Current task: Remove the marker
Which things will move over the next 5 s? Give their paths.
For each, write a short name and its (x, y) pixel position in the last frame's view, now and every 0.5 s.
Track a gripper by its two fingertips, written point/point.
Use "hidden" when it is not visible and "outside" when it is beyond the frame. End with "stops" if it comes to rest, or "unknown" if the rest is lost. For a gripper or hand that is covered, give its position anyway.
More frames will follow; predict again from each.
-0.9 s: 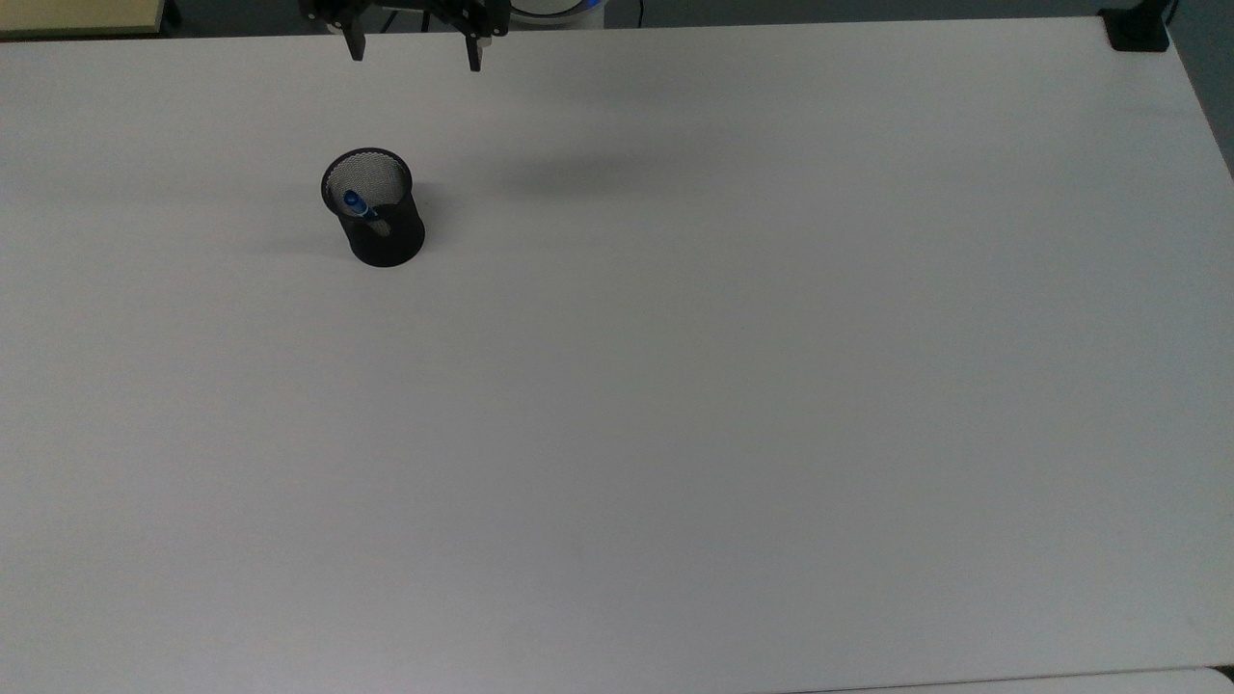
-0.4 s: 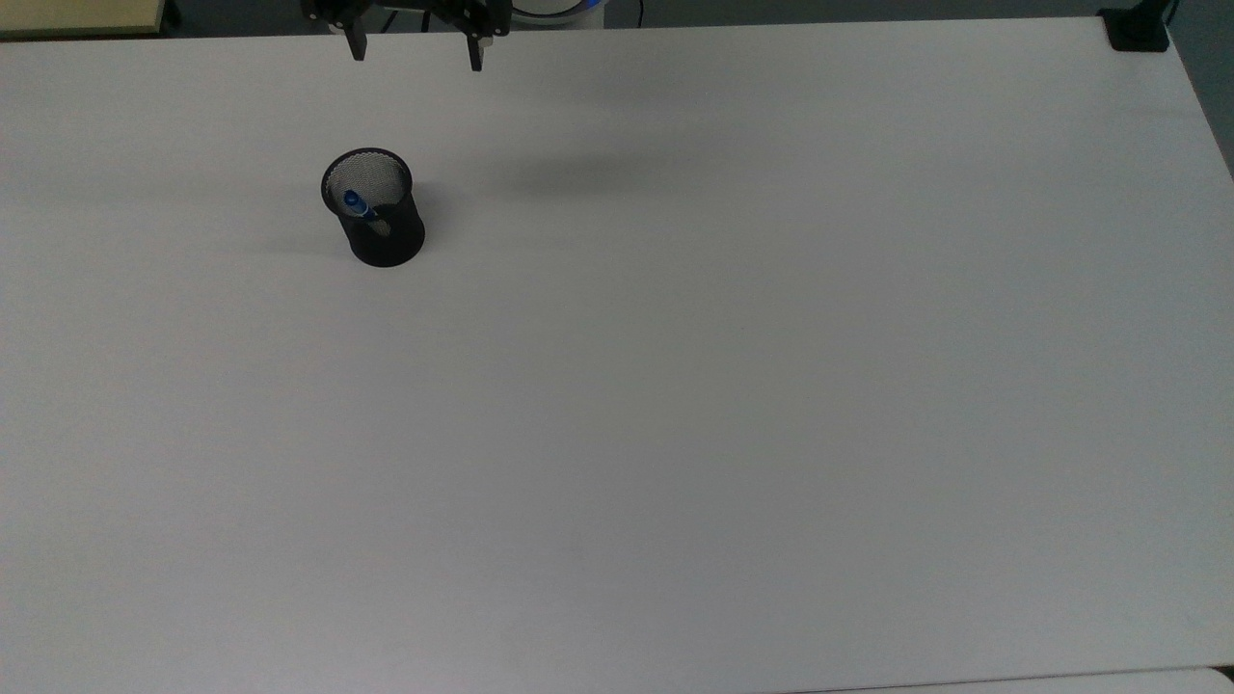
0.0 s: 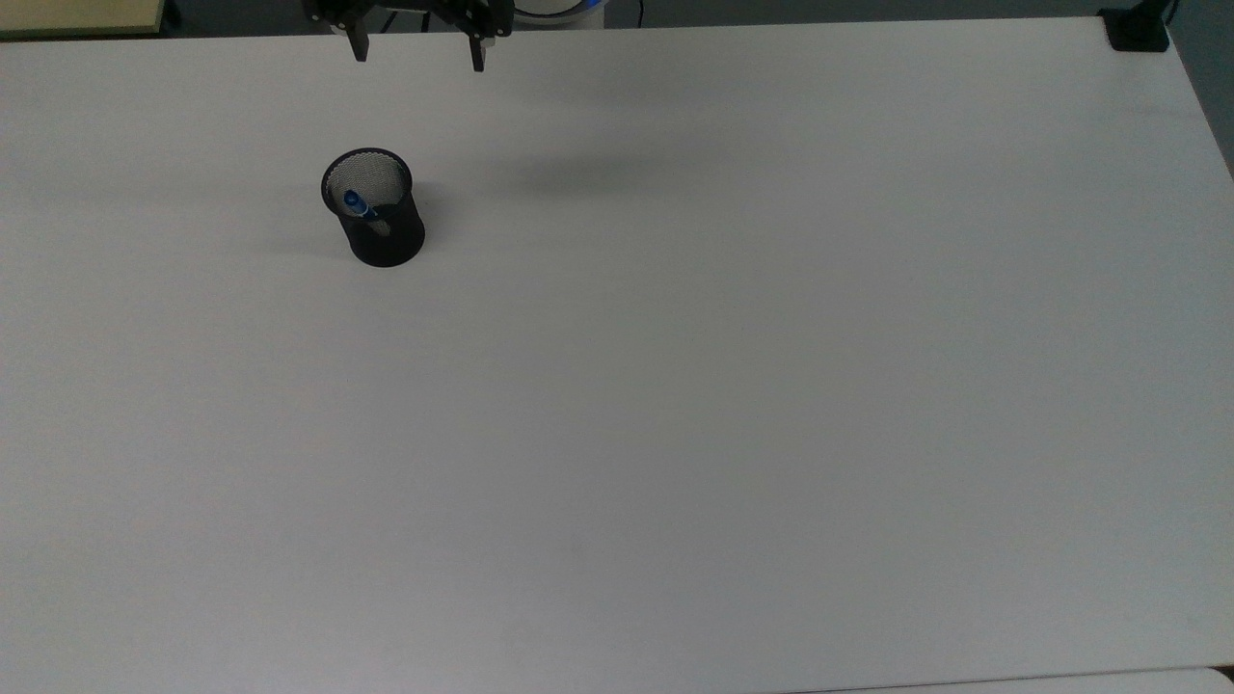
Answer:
white marker with blue cap: (370, 220) (370, 220) (370, 220) (370, 220) (370, 220) (375, 206) (399, 156) (519, 183) hidden hidden hidden
gripper: (370, 54)/(476, 63) (337, 102)/(437, 99) (295, 177)/(378, 175) (319, 198)/(380, 195) (343, 203)/(364, 202) (338, 189)/(355, 188) (333, 96)/(353, 95) (524, 181)/(541, 177) (618, 225)/(633, 221) (627, 277)/(644, 274) (598, 296)/(673, 288)

